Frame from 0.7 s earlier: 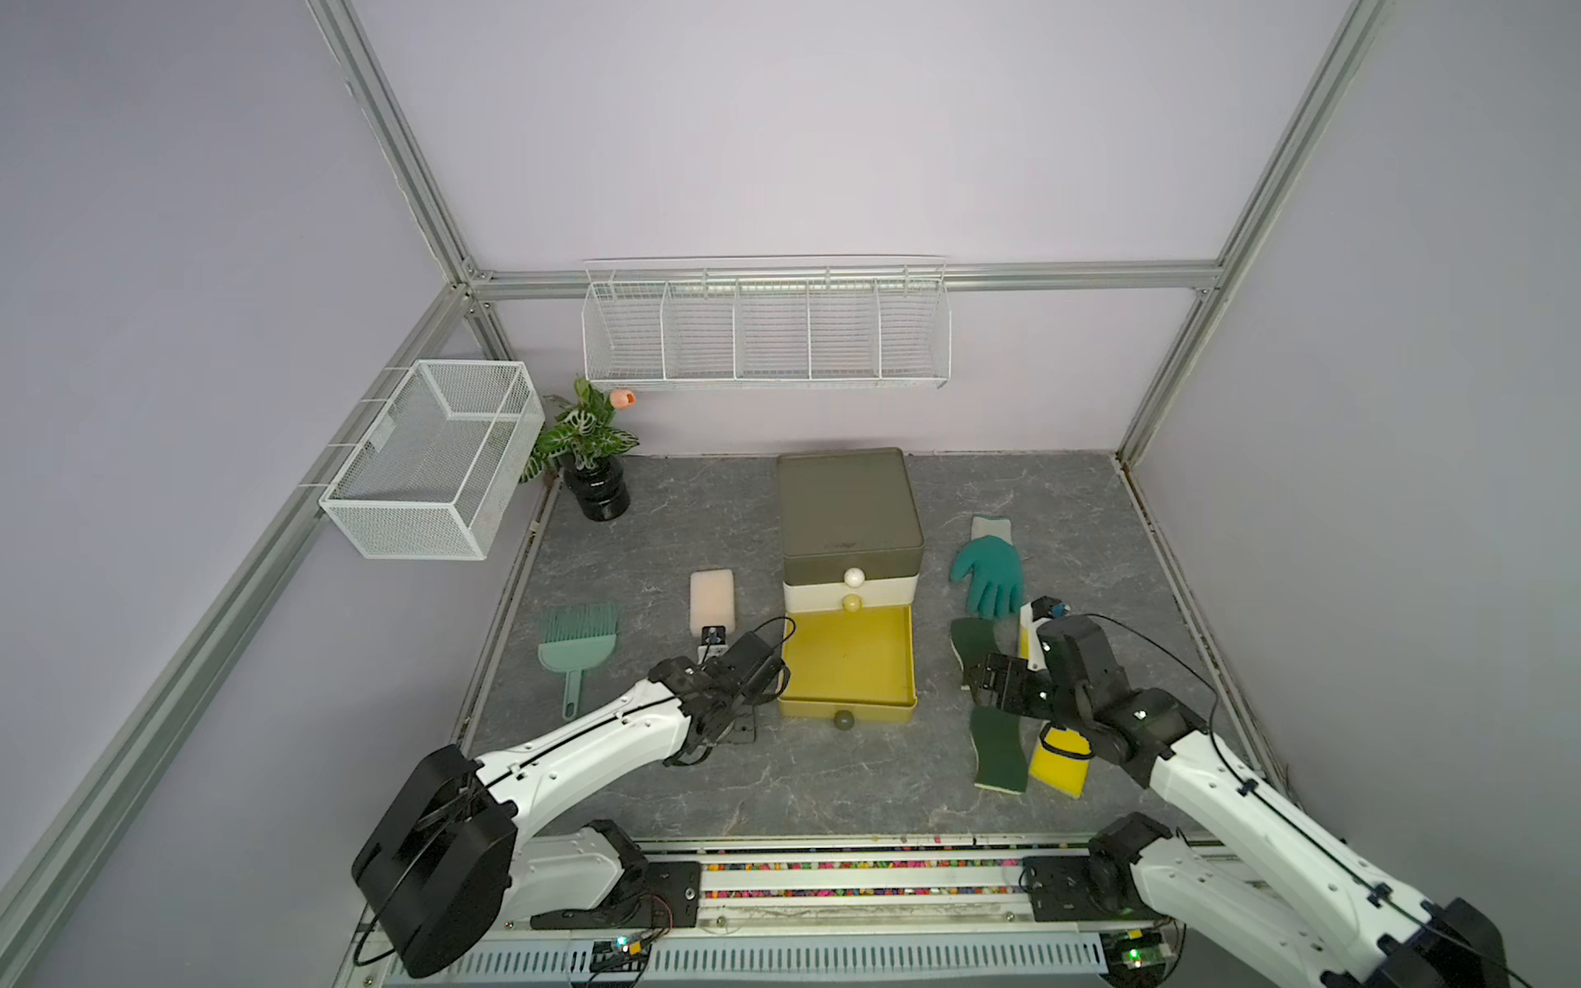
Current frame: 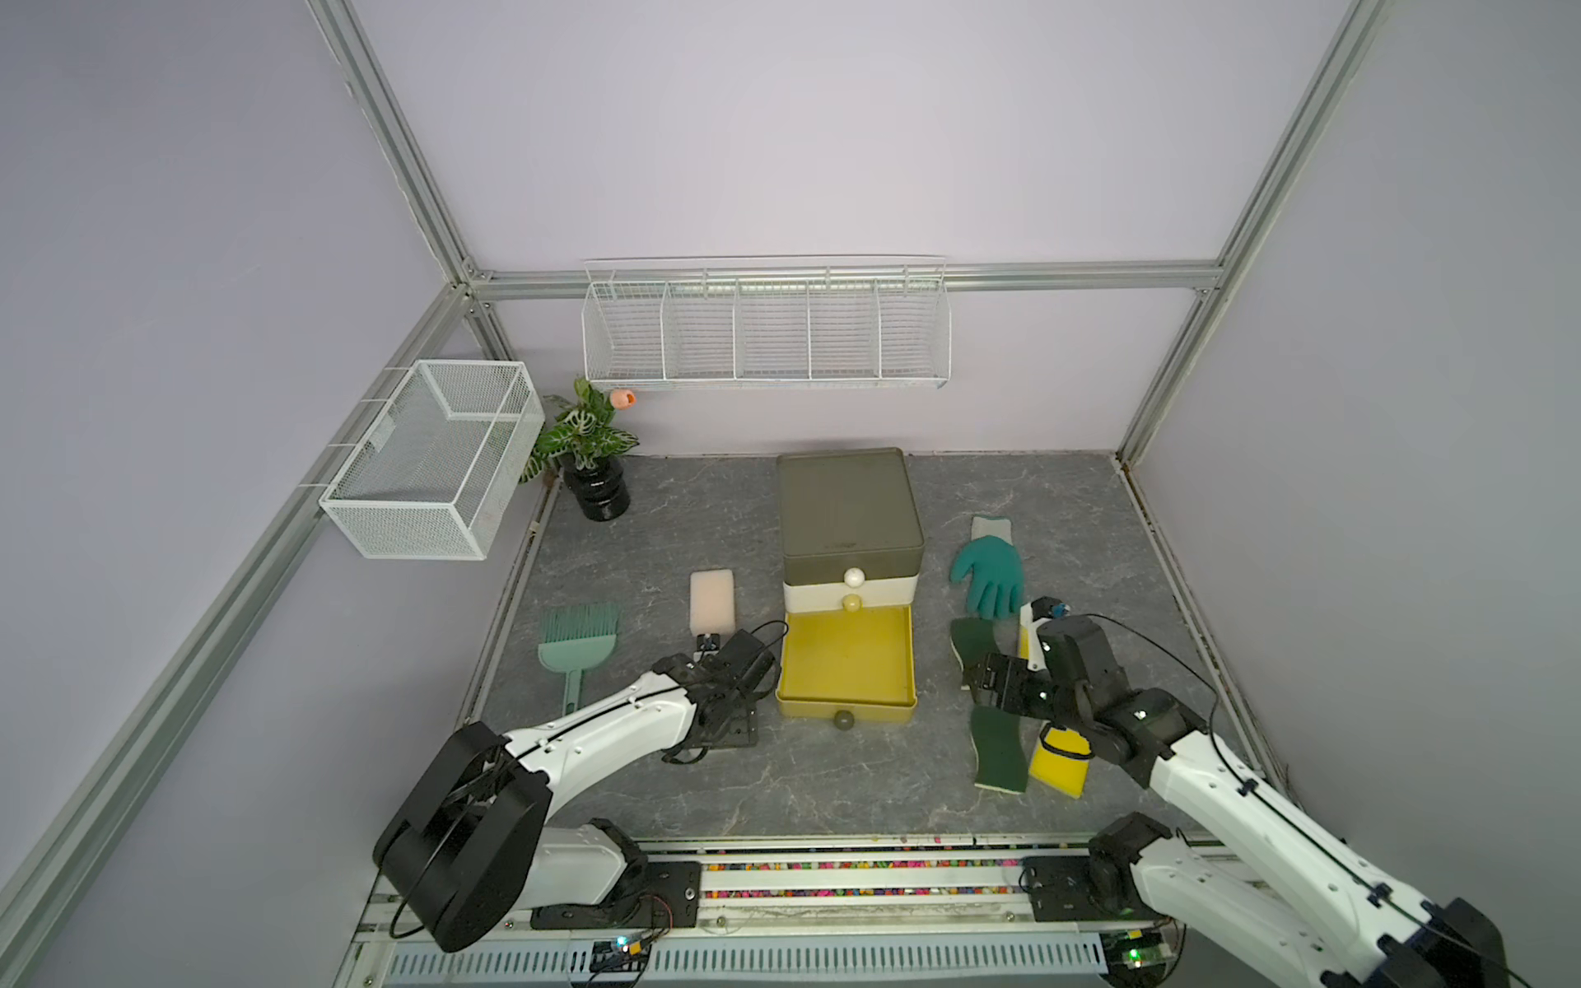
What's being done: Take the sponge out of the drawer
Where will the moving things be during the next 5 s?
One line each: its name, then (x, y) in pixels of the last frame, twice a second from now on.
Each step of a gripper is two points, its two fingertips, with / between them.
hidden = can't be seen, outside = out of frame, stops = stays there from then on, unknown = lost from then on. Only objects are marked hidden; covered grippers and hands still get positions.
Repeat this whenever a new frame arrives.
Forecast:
yellow drawer: (847, 662) (847, 662) (847, 662) (847, 662) (847, 662) (849, 657) (850, 643) (849, 628) (848, 614) (848, 599) (847, 590)
robot's left gripper: (684, 732)/(739, 728) (686, 708)/(747, 698) (740, 697)/(784, 687) (749, 690)/(790, 679) (749, 690)/(790, 679) (748, 691)/(790, 680) (747, 691)/(789, 680) (740, 680)/(784, 669) stops
robot's right gripper: (965, 670)/(1020, 680) (961, 673)/(1014, 682) (917, 698)/(958, 696) (880, 723)/(920, 719) (856, 737)/(897, 734) (852, 716)/(896, 714) (856, 694)/(902, 693) (845, 675)/(888, 672) (830, 663)/(872, 659) (817, 645)/(857, 636) (817, 640)/(858, 627)

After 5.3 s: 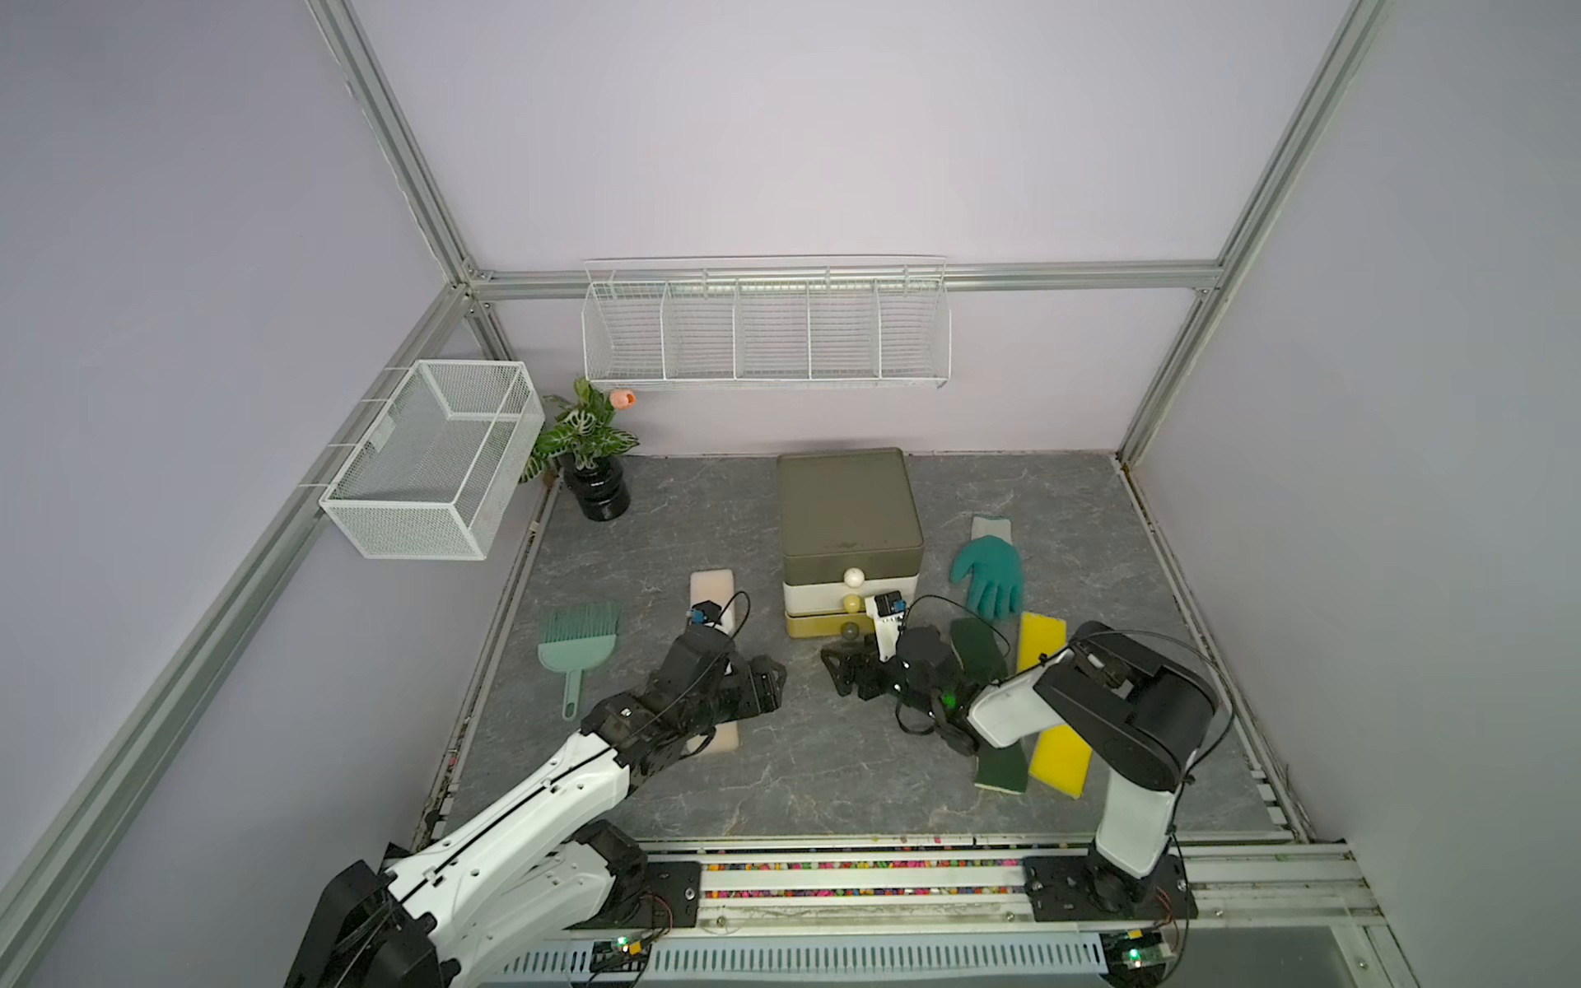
robot's left gripper: (738, 682)/(783, 671) (738, 682)/(783, 670) (737, 685)/(782, 674) (734, 682)/(780, 670) (719, 678)/(770, 666) (684, 645)/(743, 634) (636, 601)/(710, 592) (576, 591)/(648, 568) (545, 610)/(613, 580) (548, 623)/(612, 594) (571, 603)/(635, 583)
robot's right gripper: (822, 654)/(864, 641) (822, 651)/(865, 636) (818, 647)/(861, 632) (816, 646)/(860, 631) (839, 649)/(883, 633) (888, 639)/(937, 627) (1016, 606)/(1069, 611) (1042, 610)/(1104, 619) (1062, 585)/(1125, 598) (1030, 585)/(1087, 586) (1028, 585)/(1082, 584)

